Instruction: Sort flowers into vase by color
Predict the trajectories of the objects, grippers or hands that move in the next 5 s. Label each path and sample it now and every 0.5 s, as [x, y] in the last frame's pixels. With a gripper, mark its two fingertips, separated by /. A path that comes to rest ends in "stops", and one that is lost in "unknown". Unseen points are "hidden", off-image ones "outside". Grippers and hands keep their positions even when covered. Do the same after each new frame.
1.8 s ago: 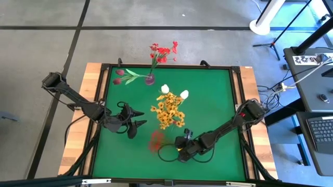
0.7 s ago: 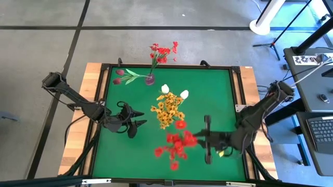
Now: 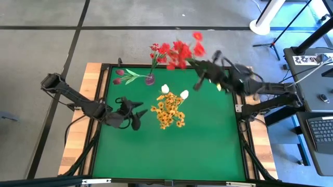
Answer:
red poppy bunch: [185, 54] [174, 46] [172, 48] [170, 50] [169, 49] [168, 49] [167, 49] [164, 54] [160, 53] stops
robot's left gripper: [144, 104]/[147, 111] [136, 95]/[141, 99] [142, 88]/[148, 93] [150, 66]/[155, 72] [159, 61]/[162, 69] [165, 63]/[168, 70] [166, 65]/[166, 65] [166, 65]/[166, 65] [166, 65]/[167, 67] [166, 63]/[168, 68] [166, 62]/[168, 67]
robot's right gripper: [190, 61]/[190, 61] [177, 55]/[177, 55] [170, 57]/[170, 57] [167, 59]/[167, 58] [165, 59]/[165, 59] [165, 59]/[165, 59] [164, 59]/[164, 59] [164, 61]/[164, 57] [164, 60]/[164, 59] stops

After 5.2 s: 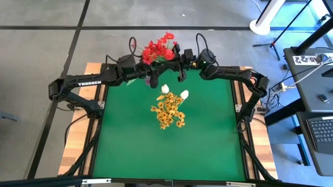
red poppy bunch: [159, 53] [157, 51] [152, 45] [135, 36] [124, 35] [120, 32] [136, 42] [145, 53] [144, 52] [139, 49] [137, 46]
dark pink tulips: [127, 77] [127, 77] [127, 77] [127, 77] [127, 77] [127, 77] [128, 80] [129, 84] [127, 82] [126, 79] [127, 79]
robot's left gripper: [166, 62]/[168, 68] [167, 65]/[167, 65] [163, 61]/[163, 61] [143, 51]/[143, 51] [140, 53]/[140, 53] [129, 46]/[129, 46] [145, 60]/[145, 60] [147, 68]/[147, 68] [147, 68]/[147, 68] [145, 62]/[145, 62] [143, 53]/[143, 53]
robot's right gripper: [162, 62]/[162, 61] [162, 62]/[162, 61] [163, 61]/[162, 56] [171, 59]/[170, 49] [174, 67]/[175, 58] [176, 74]/[176, 65] stops

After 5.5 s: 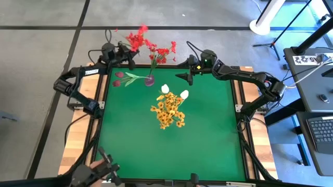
red poppy bunch: [135, 43] [141, 44] [142, 48] [148, 53] [148, 54] [144, 50] [139, 46] [134, 52] [131, 60] [136, 59] [140, 61]
small red blossom sprig: [160, 56] [160, 56] [160, 56] [159, 55] [160, 56] [155, 54] [153, 54] [151, 53] [151, 53] [149, 53] [143, 53]
dark pink tulips: [127, 78] [127, 78] [127, 78] [136, 89] [142, 93] [142, 91] [135, 90] [136, 90] stops
robot's left gripper: [139, 51]/[139, 51] [141, 54]/[141, 54] [141, 58]/[141, 58] [148, 61]/[148, 61] [148, 66]/[148, 66] [146, 64]/[146, 64] [142, 59]/[142, 59] [140, 67]/[140, 67] [141, 72]/[141, 72] [145, 71]/[145, 71] [146, 74]/[146, 74]

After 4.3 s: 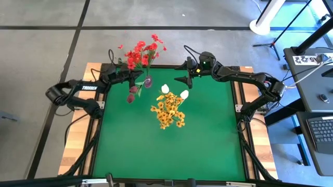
red poppy bunch: [135, 59] [138, 59] [142, 63] [137, 66] [135, 69] [134, 72] [137, 77] stops
small red blossom sprig: [151, 53] [147, 52] [136, 54] [133, 53] [128, 54] stops
dark pink tulips: [136, 90] [136, 91] [139, 94] [141, 93] [145, 94] [143, 93] [140, 95] stops
purple glass vase: [148, 82] [147, 82] [145, 83] [143, 82] [141, 81] stops
robot's left gripper: [143, 72]/[143, 72] [146, 73]/[146, 73] [146, 77]/[146, 77] [144, 75]/[146, 77] [141, 74]/[143, 78] [137, 77]/[140, 80] [132, 73]/[136, 77] [131, 80]/[133, 84] [130, 85]/[130, 86] [129, 97]/[129, 97] [122, 96]/[122, 96]
robot's right gripper: [175, 78]/[175, 69] [175, 78]/[175, 69] [175, 78]/[175, 69] [175, 78]/[175, 69] [175, 78]/[175, 69] [175, 78]/[175, 69] [175, 78]/[175, 69] [178, 76]/[179, 67] [189, 78]/[191, 74] [202, 86]/[202, 86] [220, 87]/[220, 87]

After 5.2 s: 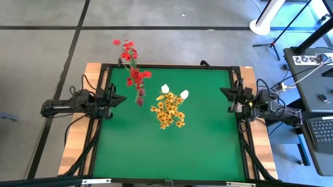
robot's left gripper: [126, 99]/[126, 99] [130, 104]/[130, 104] stops
robot's right gripper: [221, 89]/[221, 89] [212, 97]/[212, 97] stops

